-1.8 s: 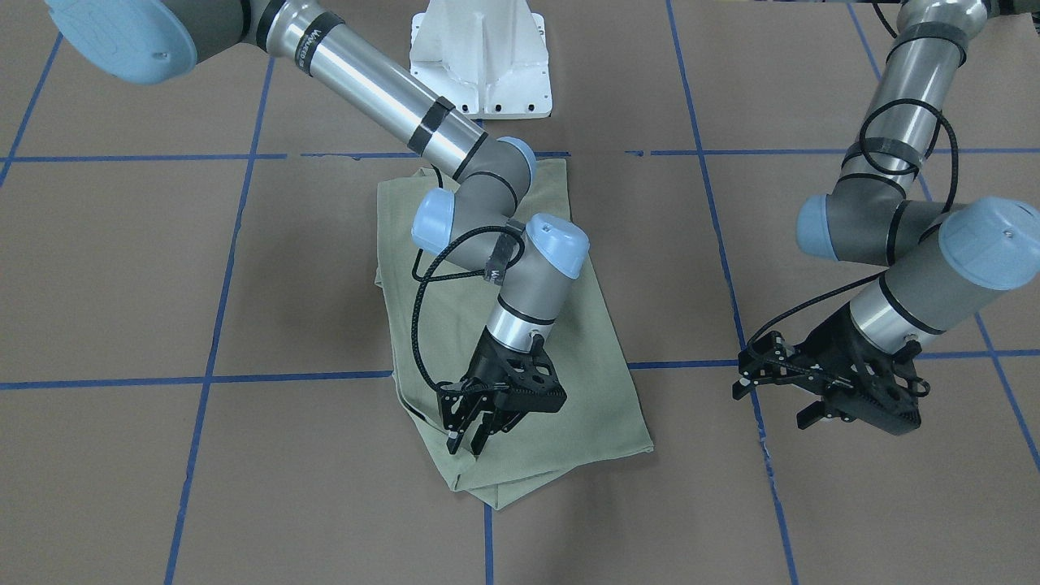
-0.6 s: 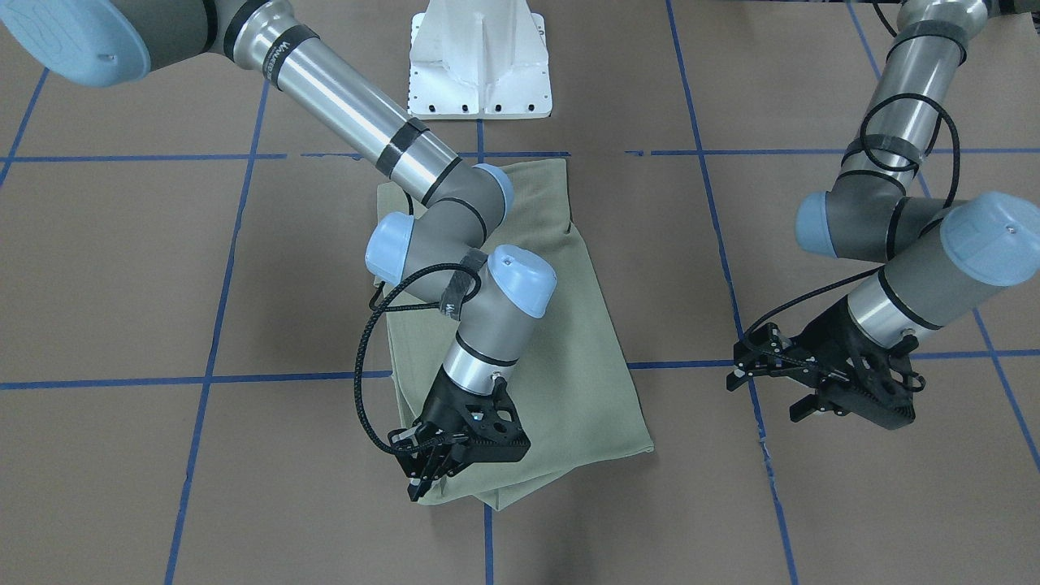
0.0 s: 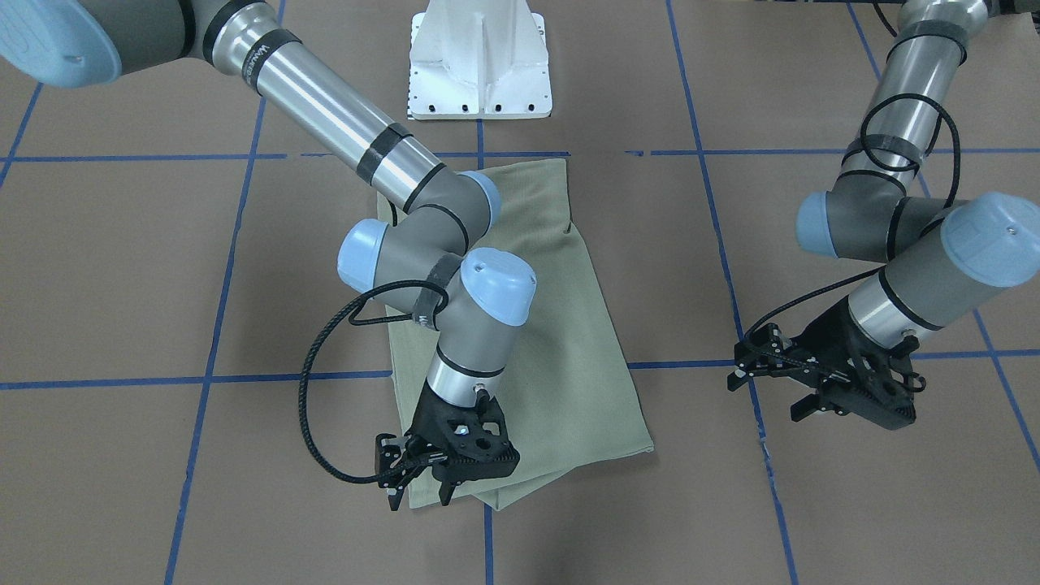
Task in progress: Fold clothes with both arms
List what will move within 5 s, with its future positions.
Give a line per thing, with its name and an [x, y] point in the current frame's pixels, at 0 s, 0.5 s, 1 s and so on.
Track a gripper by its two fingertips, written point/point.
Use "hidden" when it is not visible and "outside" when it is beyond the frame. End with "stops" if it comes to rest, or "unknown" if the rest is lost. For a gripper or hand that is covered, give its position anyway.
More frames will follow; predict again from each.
robot's left gripper: [787, 414]/[728, 386] [772, 392]/[714, 369] [695, 308]/[643, 291] [644, 227]/[599, 215] [596, 186]/[560, 184] [580, 170]/[545, 171] [575, 169]/[541, 169] [569, 168]/[535, 168] [559, 170]/[532, 171] [555, 173]/[535, 174] [542, 172]/[540, 172]
robot's right gripper: [436, 502]/[394, 506] [439, 457]/[367, 469] [418, 340]/[353, 344] [402, 241]/[349, 241] [401, 225]/[357, 226] [407, 222]/[363, 223] [408, 222]/[365, 223] [409, 222]/[365, 223] [408, 221]/[365, 223] [409, 221]/[365, 222] [403, 219]/[364, 208]

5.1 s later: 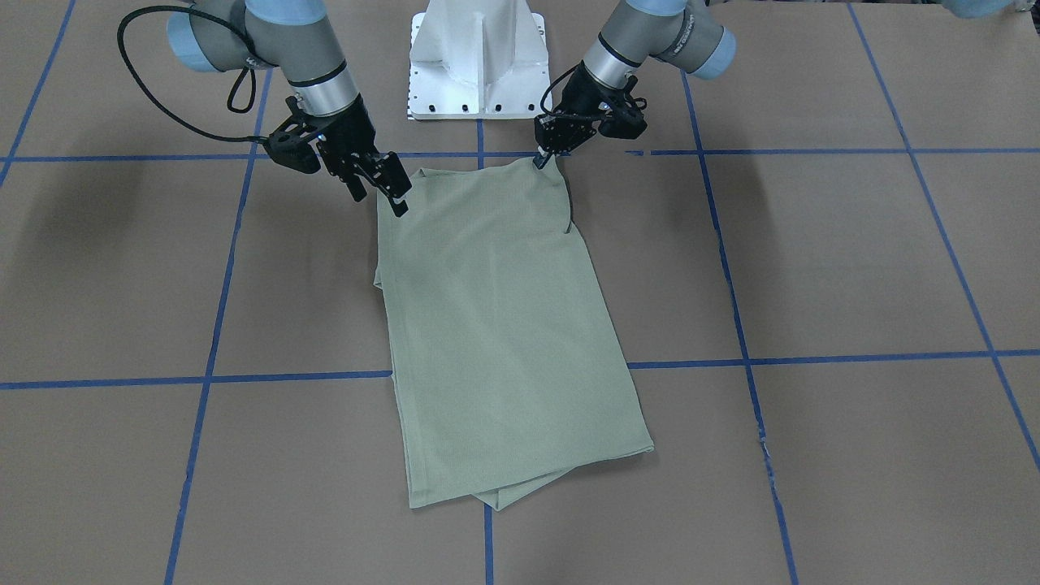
sage green shirt: [501, 338] [501, 338] [501, 338] [501, 338] [501, 338] [501, 338] [500, 328] [499, 310] [499, 298] [499, 285] [502, 290]
robot's left gripper: [540, 171]/[539, 171] [537, 169]/[535, 169] [534, 165]/[532, 165] [534, 165]/[532, 165] [534, 165]/[532, 165] [534, 165]/[533, 165] [531, 159]/[530, 159] [525, 81]/[523, 81] [531, 89]/[529, 88] [564, 230]/[561, 230] [600, 301]/[598, 302]
robot's right gripper: [403, 214]/[365, 200] [430, 188]/[394, 168] [443, 186]/[407, 167] [441, 192]/[407, 173] [440, 193]/[416, 180] [435, 188]/[427, 184] [432, 179]/[431, 179] [412, 106]/[411, 106] [426, 112]/[425, 111] [450, 241]/[449, 241] [463, 328]/[462, 327]

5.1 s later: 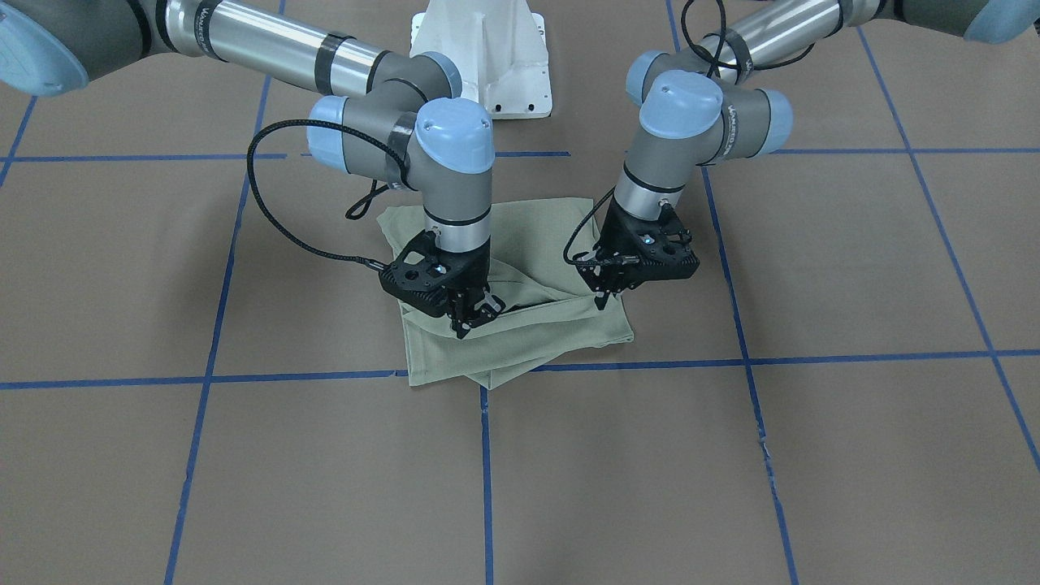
robot's left gripper: [602, 308]/[600, 308] [604, 321]/[600, 321] [654, 328]/[604, 324] [672, 330]/[613, 323] [675, 330]/[617, 323] [675, 330]/[617, 323] [674, 329]/[616, 322] [674, 329]/[616, 321] [700, 336]/[639, 325] [864, 360]/[792, 340] outside/[1015, 313]
robot's right gripper: [461, 335]/[460, 334] [455, 347]/[453, 346] [480, 349]/[435, 333] [488, 334]/[436, 319] [470, 337]/[453, 332] [458, 340]/[457, 339] [440, 360]/[439, 359] [441, 369]/[424, 365] [424, 378]/[362, 371] [219, 383]/[132, 387] outside

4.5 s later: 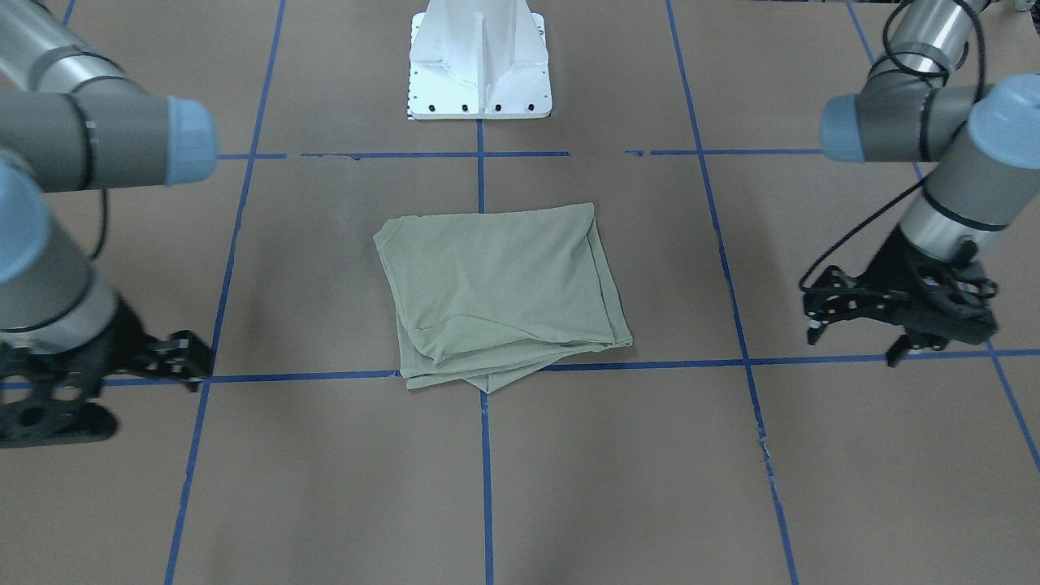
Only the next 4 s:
robot's left gripper: [885, 361]/[812, 340] outside/[1033, 309] outside outside outside stops
robot's right gripper: [185, 383]/[96, 389] outside outside outside outside stops

